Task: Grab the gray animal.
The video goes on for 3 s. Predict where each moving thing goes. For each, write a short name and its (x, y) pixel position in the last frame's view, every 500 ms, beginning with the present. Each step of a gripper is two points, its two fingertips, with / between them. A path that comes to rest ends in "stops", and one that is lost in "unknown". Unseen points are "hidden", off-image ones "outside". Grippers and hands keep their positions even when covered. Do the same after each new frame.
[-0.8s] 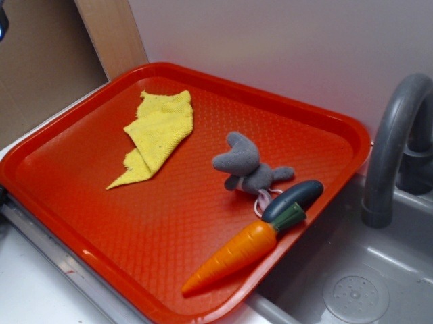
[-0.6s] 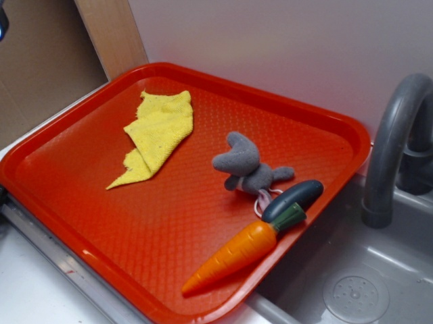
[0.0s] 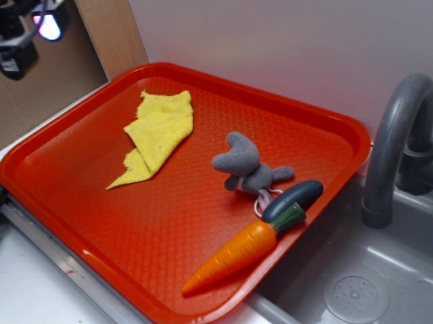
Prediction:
gray plush animal: (248, 168) (248, 168) (248, 168) (248, 168) (246, 172) (207, 141) (169, 108)
robot's right gripper: (57, 38)/(34, 66) (135, 40)/(94, 75) (205, 72)/(151, 94) (259, 118)/(203, 130) (265, 168)/(215, 171) (228, 154)/(190, 160) (144, 94)/(114, 103)

